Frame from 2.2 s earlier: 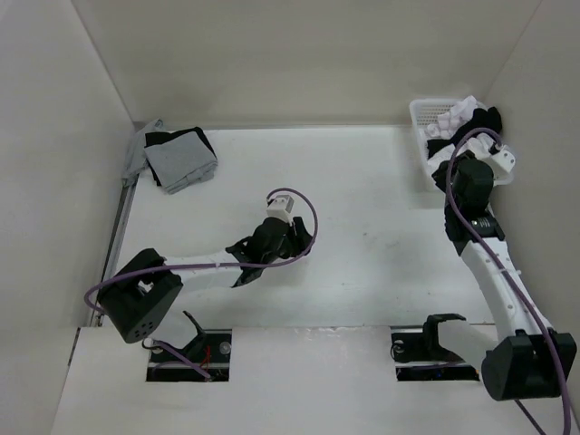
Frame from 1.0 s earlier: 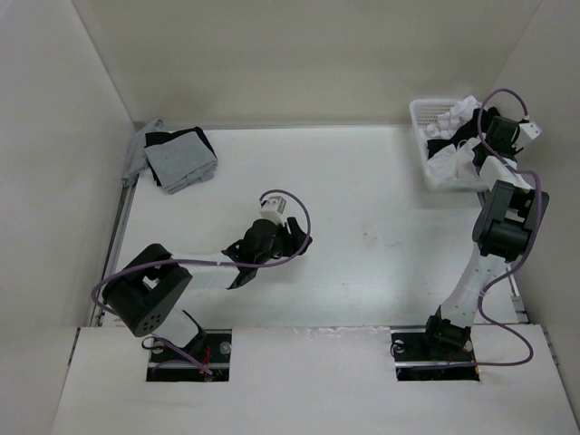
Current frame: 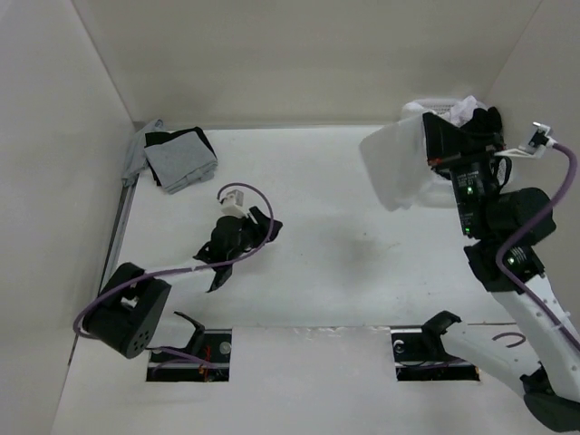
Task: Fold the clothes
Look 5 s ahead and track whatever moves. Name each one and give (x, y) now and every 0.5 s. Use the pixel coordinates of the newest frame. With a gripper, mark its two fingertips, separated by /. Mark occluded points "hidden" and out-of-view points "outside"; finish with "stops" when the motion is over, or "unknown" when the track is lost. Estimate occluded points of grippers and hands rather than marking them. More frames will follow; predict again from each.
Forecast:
white tank top: (399, 161) (333, 238) (317, 227) (317, 227) (317, 227) (305, 230) (300, 214) (295, 142) (305, 178) (318, 200) (320, 203)
robot's left gripper: (269, 226)/(281, 223) (244, 220)/(253, 214) (261, 243)/(270, 241) (279, 265)/(290, 265) (287, 263)/(292, 263) (265, 231)/(267, 230) (239, 207)/(240, 206) (240, 108)/(241, 106) (237, 179)/(239, 178) (248, 246)/(251, 244) (263, 242)/(273, 239)
robot's right gripper: (427, 110)/(427, 110) (340, 166)/(340, 166) (356, 185)/(357, 185) (334, 236)/(339, 237) (335, 242)/(335, 242) (349, 211)/(349, 211) (365, 212)/(365, 212) (349, 97)/(349, 97) (347, 196)/(347, 196) (346, 244)/(346, 244) (361, 241)/(361, 241)

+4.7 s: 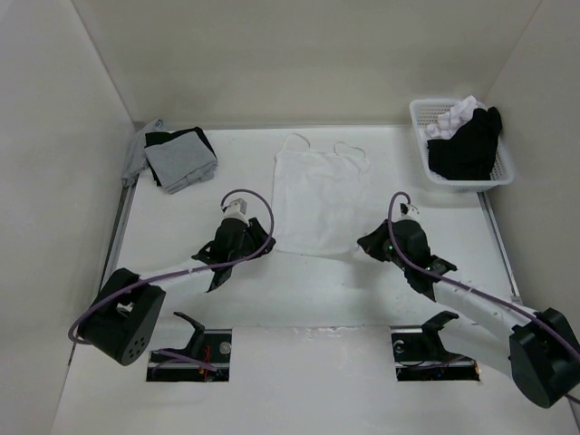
white tank top: (319, 201) (322, 205) (318, 208) (313, 212) (308, 218) (304, 225) (304, 224) (304, 220) (298, 215) (292, 215) (291, 220)
robot's left gripper: (264, 242)/(273, 240) (267, 241)/(272, 240) (262, 232)/(264, 231) (256, 230)/(258, 229) (242, 229)/(243, 229) (238, 243)/(239, 242) (239, 244)/(240, 243) (239, 242)/(241, 241) (202, 179)/(203, 178) (219, 162)/(220, 161) (214, 115)/(215, 114)
robot's right gripper: (358, 239)/(358, 239) (369, 254)/(370, 255) (366, 248)/(374, 253) (355, 228)/(355, 228) (365, 232)/(365, 232) (352, 223)/(359, 226) (350, 257)/(356, 260) (351, 252)/(351, 252) (404, 197)/(404, 197) (369, 176)/(369, 176) (364, 120)/(364, 120)

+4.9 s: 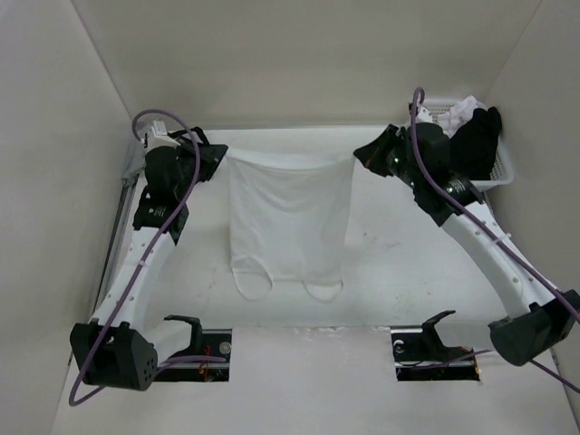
white tank top: (290, 217) (294, 227) (297, 237) (298, 222) (299, 206) (300, 205) (301, 205) (302, 205) (298, 218) (294, 236) (296, 253)
robot's left gripper: (224, 147)/(225, 145) (220, 156)/(221, 155) (232, 251)/(233, 250) (231, 234)/(232, 232) (239, 161)/(241, 158) (237, 212)/(242, 206) (241, 222)/(247, 216) (243, 220)/(246, 217) (244, 221)/(245, 220) (217, 206)/(218, 206) (231, 221)/(232, 220)
robot's right gripper: (356, 150)/(356, 150) (358, 172)/(358, 172) (352, 275)/(352, 275) (354, 248)/(354, 248) (353, 173)/(353, 173) (354, 199)/(354, 199) (348, 237)/(355, 240) (347, 237)/(351, 239) (349, 237)/(349, 237) (370, 230)/(370, 230) (358, 229)/(358, 229)

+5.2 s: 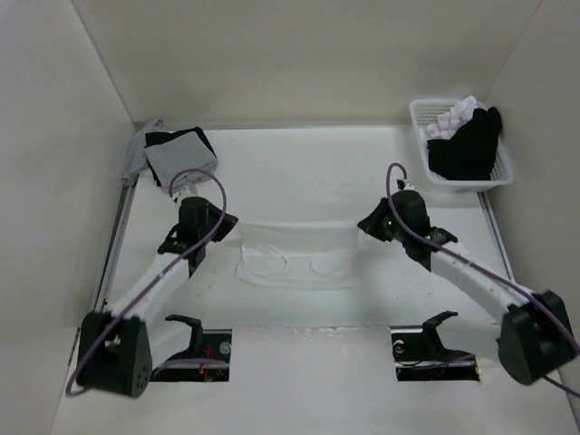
white tank top: (297, 255) (295, 217) (297, 223) (301, 230) (303, 231) (308, 233) (306, 229) (298, 230) (296, 227) (298, 226) (295, 222)
robot's left gripper: (235, 218)/(236, 217) (239, 187)/(240, 185) (233, 217)/(234, 216) (230, 219)/(232, 216) (264, 211)/(267, 209) (268, 226)/(271, 224) (264, 221)/(267, 219) (250, 221)/(252, 219) (273, 227)/(276, 225) stops
robot's right gripper: (359, 223)/(359, 223) (357, 198)/(357, 198) (353, 239)/(353, 239) (346, 259)/(349, 260) (347, 244)/(356, 249) (350, 244)/(350, 244) (344, 218)/(344, 218) (280, 210)/(284, 210) (293, 213)/(293, 213) (287, 213)/(287, 213) (278, 202)/(278, 202)

